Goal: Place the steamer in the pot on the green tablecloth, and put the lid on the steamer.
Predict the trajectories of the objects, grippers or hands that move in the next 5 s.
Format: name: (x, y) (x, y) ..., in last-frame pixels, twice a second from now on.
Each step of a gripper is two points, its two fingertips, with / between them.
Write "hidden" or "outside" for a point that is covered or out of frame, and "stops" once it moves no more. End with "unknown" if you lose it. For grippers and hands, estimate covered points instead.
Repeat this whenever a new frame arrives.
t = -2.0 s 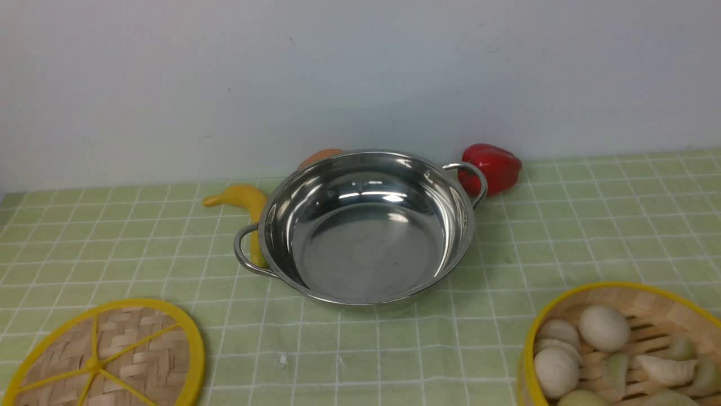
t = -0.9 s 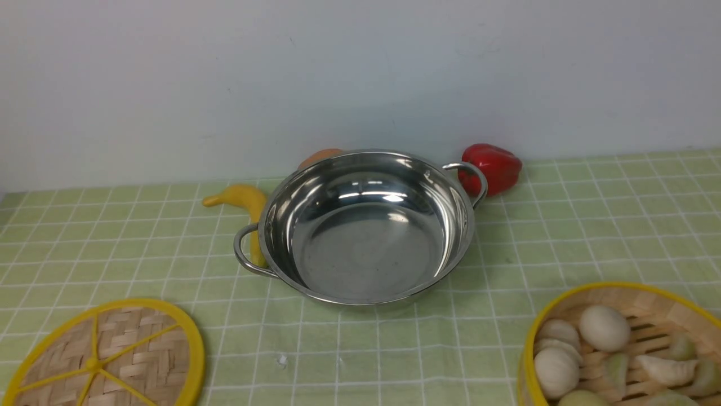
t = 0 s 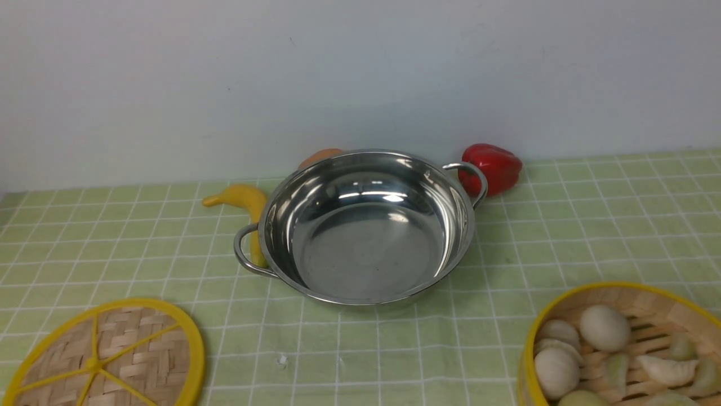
bamboo steamer with dumplings: (631, 370) (631, 370) (631, 370) (631, 370) (631, 370) (602, 298) (566, 209) (424, 180) (369, 188) (380, 204) (375, 222)
robot's right gripper: outside outside outside outside outside outside (575, 282)/(578, 273) (395, 243)/(395, 235) (368, 267)/(368, 260) (377, 269)/(378, 263) (370, 284)/(371, 276)

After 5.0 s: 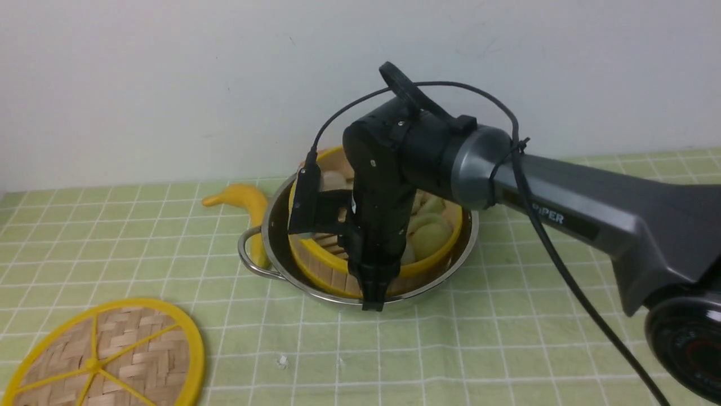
robot's right gripper: (370, 284)/(371, 276) (364, 283)/(376, 245) (336, 273)/(350, 236) (342, 287)/(349, 266) (362, 284)/(364, 272) (369, 279)/(371, 269) (364, 284)/(368, 268) (356, 277)/(369, 245) (350, 199)/(358, 189) (347, 117)/(347, 117) (429, 179)/(431, 178)

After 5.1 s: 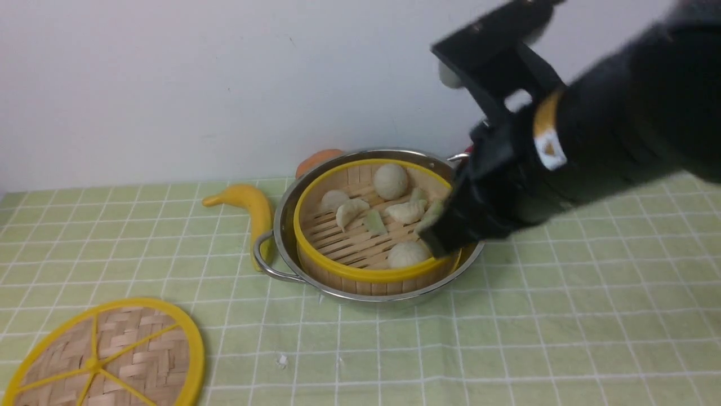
robot's left gripper: outside outside outside outside outside outside outside outside (44, 400)/(72, 396) outside (30, 349)/(74, 347)
robot's right gripper: (465, 205)/(468, 204) (681, 344)/(689, 341) outside outside outside outside outside stops

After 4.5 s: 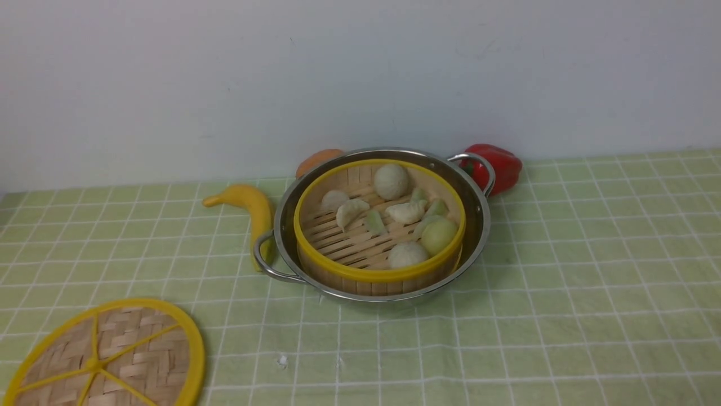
woven lid with yellow rim: (103, 371) (103, 371) (103, 371) (103, 371) (102, 371) (100, 372) (163, 318) (242, 251) (322, 184) (351, 177) (367, 184)
robot's left gripper: outside (30, 349)/(74, 347) (74, 363)/(111, 361) (79, 346)/(114, 343) (74, 359)/(110, 355) (84, 372)/(98, 371) (78, 345)/(92, 345) (108, 189)/(122, 191) (290, 154)/(298, 160) (353, 170)/(360, 177) (355, 167)/(363, 175)

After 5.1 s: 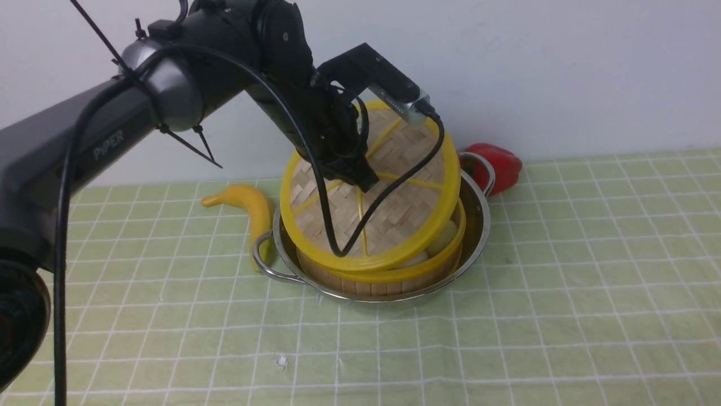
woven lid with yellow rim: (371, 186) (367, 192) (367, 196) (371, 197) (376, 198) (377, 200) (377, 208) (377, 214) stops
robot's left gripper: (351, 169)/(358, 177) (344, 174)/(352, 182) (350, 182)/(357, 189) (363, 177)/(369, 185) (365, 175)/(371, 183) (369, 176)/(375, 184) (371, 180)/(377, 188) (373, 190)/(380, 198) (359, 124)/(389, 161) (294, 35)/(331, 62) outside

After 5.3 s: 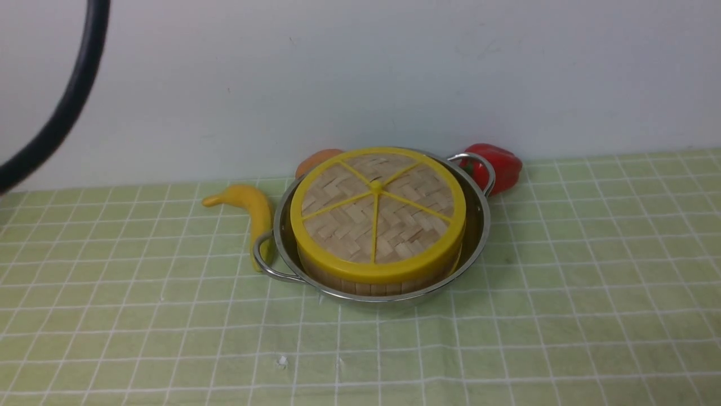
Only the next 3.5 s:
robot's left gripper: outside (123, 55)/(129, 57) outside outside outside stops

